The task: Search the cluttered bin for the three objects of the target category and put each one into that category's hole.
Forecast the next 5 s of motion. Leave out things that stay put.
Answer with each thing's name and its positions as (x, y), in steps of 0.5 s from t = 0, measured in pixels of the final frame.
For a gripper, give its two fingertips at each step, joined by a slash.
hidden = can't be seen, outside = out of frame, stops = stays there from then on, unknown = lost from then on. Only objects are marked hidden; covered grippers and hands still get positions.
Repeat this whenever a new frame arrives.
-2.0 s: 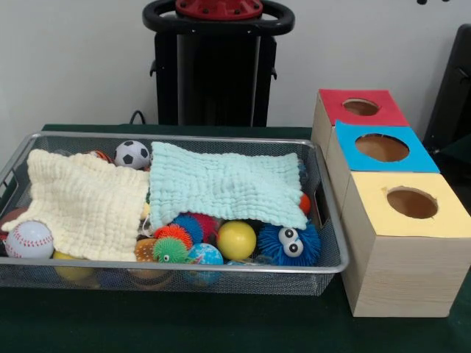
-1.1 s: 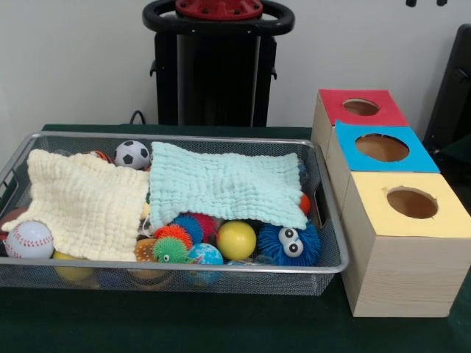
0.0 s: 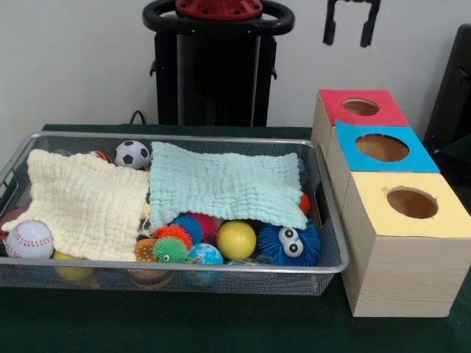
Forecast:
gripper: (351, 49)/(324, 47) (306, 80)/(278, 79) (271, 101)/(244, 100) (252, 120)/(227, 121) (260, 138)/(237, 141) (283, 162)/(262, 167) (282, 166)/(261, 170) (283, 172)/(263, 175) (275, 178)/(255, 180) (272, 184)/(252, 185) (269, 186)/(249, 187)

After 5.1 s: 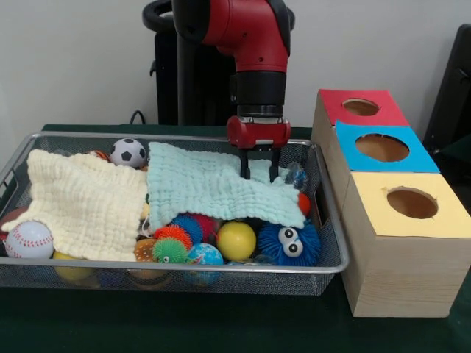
mint green cloth: (220, 186) (217, 188) (217, 187) (213, 183) (207, 178) (207, 180) (202, 189) (190, 200) (177, 199) (159, 186) (119, 157)
gripper: (268, 186)/(248, 188) (254, 190)/(254, 190) (254, 189)/(254, 189) (230, 164)/(230, 164) (211, 144)/(211, 144) (216, 149)/(216, 149) (195, 156)/(195, 156) (154, 168)/(154, 168) (144, 166)/(144, 166) (125, 141)/(125, 141) (89, 86)/(89, 86)

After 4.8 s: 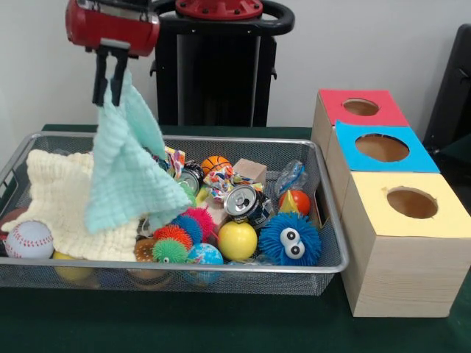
mint green cloth: (131, 168) (97, 133) (108, 121) (129, 115) (156, 110) (181, 98) (223, 100) (270, 109) (280, 110) (276, 115) (276, 119)
gripper: (101, 103)/(101, 103) (75, 60)/(75, 60) (91, 45)/(91, 45) (113, 45)/(113, 45) (141, 35)/(141, 35) (180, 26)/(180, 26) (230, 30)/(230, 30) (282, 37)/(282, 37) (292, 45)/(292, 45) (288, 50)/(288, 50) (289, 57)/(289, 57)

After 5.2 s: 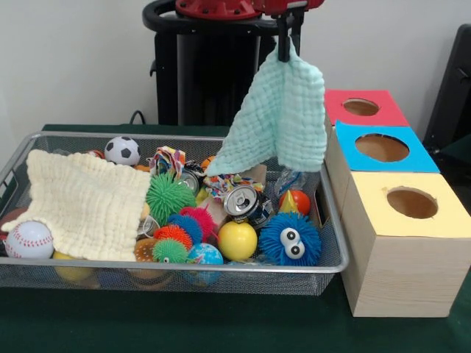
mint green cloth: (275, 121) (274, 127) (274, 167) (274, 171) stops
gripper: (288, 60)/(288, 60) (290, 60)/(281, 61) (295, 58)/(272, 63) (292, 57)/(268, 62) (259, 63)/(231, 66) (215, 89)/(184, 92) (177, 113)/(146, 115) (169, 135)/(139, 137) (180, 157)/(154, 159) (183, 171)/(158, 173) (162, 177)/(140, 178)

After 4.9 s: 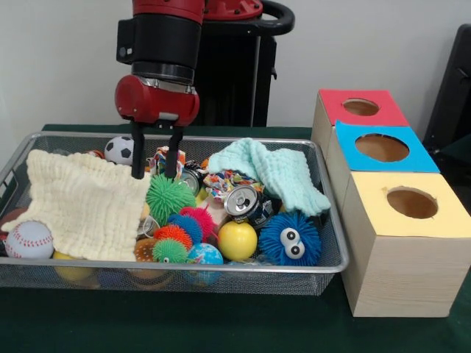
gripper: (166, 177)/(143, 178) (139, 174)/(117, 173) (131, 181)/(110, 183) (135, 187)/(112, 190) (165, 176)/(140, 181) (205, 166)/(180, 175) (239, 170)/(217, 180) (247, 178)/(228, 185) (215, 175)/(195, 179) (167, 168)/(145, 168) (135, 176)/(111, 175)

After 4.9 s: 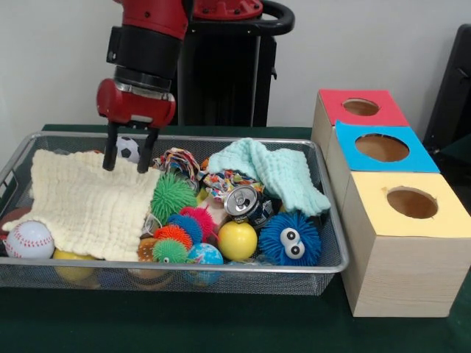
pale yellow cloth: (90, 204) (89, 203) (85, 196) (84, 194) (81, 190) (88, 192) (127, 199) (168, 192) (175, 189) (182, 184) (193, 182)
multicoloured spiky caterpillar toy: (183, 236) (183, 236) (183, 236) (183, 236) (183, 236) (183, 236) (189, 236) (196, 237) stops
gripper: (136, 173)/(112, 171) (134, 194)/(110, 195) (138, 201)/(114, 203) (131, 204)/(124, 205) (128, 205)/(128, 205) (133, 203)/(133, 203) (181, 195)/(181, 195) (222, 188)/(222, 188) (227, 175)/(227, 175) (225, 159)/(225, 159) (228, 156)/(228, 156)

